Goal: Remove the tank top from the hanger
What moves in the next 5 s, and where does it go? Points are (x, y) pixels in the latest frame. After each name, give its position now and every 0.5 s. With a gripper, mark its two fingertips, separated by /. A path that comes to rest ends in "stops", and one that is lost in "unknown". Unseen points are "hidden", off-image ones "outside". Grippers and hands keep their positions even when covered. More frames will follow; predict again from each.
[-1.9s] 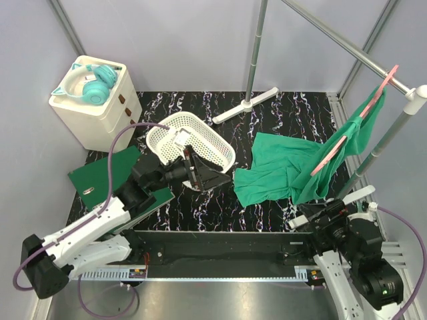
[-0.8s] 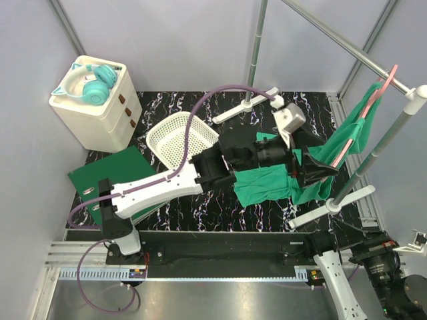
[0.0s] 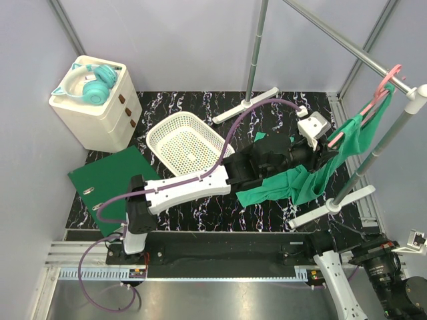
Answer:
green tank top: (308, 160) (313, 158) (307, 144) (280, 148) (260, 171) (260, 178) (260, 179) (261, 180) (262, 176) (266, 172) (267, 171)
pink plastic hanger: (360, 120) (364, 117) (349, 100) (287, 116) (246, 155) (251, 172) (257, 175) (256, 172) (262, 167) (271, 153) (274, 147)
robot's left gripper: (331, 143)/(337, 150) (326, 141)/(326, 142) (308, 127)/(308, 128) (243, 147)/(243, 148) (210, 179)/(211, 180) (219, 188)/(219, 188) (227, 191)/(227, 192) (229, 184)/(230, 185) (231, 179)/(232, 181) (221, 156)/(236, 167) (243, 154)/(258, 163)
robot's right gripper: (332, 220)/(345, 226) (333, 220)/(345, 226) (324, 217)/(339, 224) (292, 208)/(309, 210) (270, 180)/(286, 182) (268, 149)/(283, 150) (257, 147)/(272, 148) (255, 150)/(269, 148) (265, 144)/(266, 144) (280, 128)/(280, 128) (285, 125)/(285, 125)

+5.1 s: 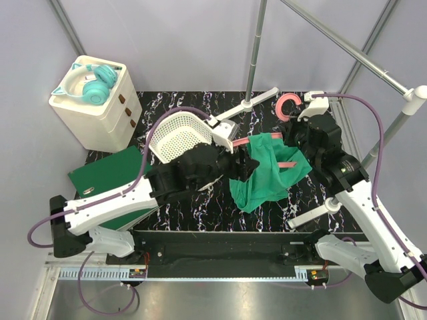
green tank top: (267, 171) (267, 171) (268, 170) (259, 170) (261, 174) (256, 179) stops
pink plastic hanger: (274, 147) (274, 147) (277, 151) (283, 157) (274, 149) (266, 146) (270, 147) (272, 146) (269, 155) (262, 180) (269, 181)
robot's left gripper: (242, 154)/(258, 162) (250, 152)/(260, 156) (255, 146)/(255, 146) (214, 147)/(214, 147) (215, 161)/(215, 161) (222, 173)/(222, 173) (246, 163)/(246, 163) (254, 167)/(254, 167) (232, 166)/(247, 173) (191, 159)/(206, 175) (227, 174)/(237, 191)
robot's right gripper: (285, 125)/(286, 125) (285, 125)/(285, 125) (289, 128)/(290, 128) (300, 136)/(301, 136) (294, 130)/(295, 131) (273, 119)/(273, 119) (283, 125)/(282, 125) (272, 126)/(272, 126) (277, 130)/(277, 130) (276, 151)/(276, 151) (283, 155)/(283, 155)

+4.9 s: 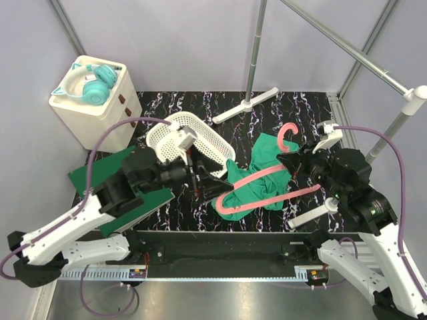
pink plastic hanger: (269, 183) (271, 178) (248, 130) (271, 70) (280, 56) (283, 53) (285, 53) (285, 56) (282, 55) stops
robot's left gripper: (223, 167)/(234, 186) (237, 189)/(237, 189) (218, 150)/(218, 150) (231, 80)/(231, 80) (245, 71)/(245, 71) (241, 73)/(244, 75) (205, 89)/(224, 95) (221, 163)/(240, 174) (252, 187)/(272, 201) (259, 184)/(278, 198) (266, 194)/(269, 196)
robot's right gripper: (281, 155)/(282, 155) (287, 154)/(288, 154) (289, 157)/(311, 154) (305, 170)/(326, 165) (310, 175)/(331, 171) (296, 174)/(318, 172) (275, 176)/(295, 176) (274, 177)/(296, 183) (306, 172)/(327, 183) (310, 175)/(329, 185) (308, 176)/(328, 185)

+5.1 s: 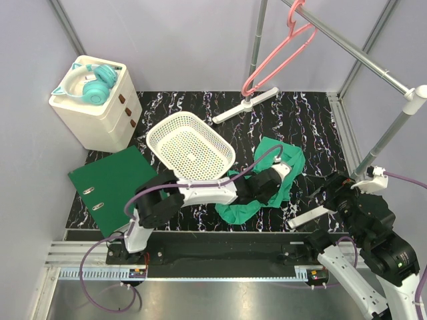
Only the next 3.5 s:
green tank top: (261, 183) (250, 176) (224, 163) (197, 150) (199, 155) stops
pink plastic hanger: (281, 55) (281, 54) (283, 52) (285, 51) (282, 51) (286, 50) (284, 50) (287, 48)
robot's left gripper: (268, 193)/(268, 193) (238, 148)/(239, 148) (179, 130)/(180, 130) (177, 121)/(179, 121) (190, 134)/(197, 134) (183, 129)/(203, 130) (212, 175)/(226, 185) (197, 200)/(205, 209)
robot's right gripper: (308, 176)/(328, 185) (307, 176)/(327, 184) (306, 175)/(326, 183) (301, 175)/(321, 183) (300, 175)/(320, 183) (295, 174)/(316, 181) (272, 171)/(291, 177) (255, 183)/(268, 189)

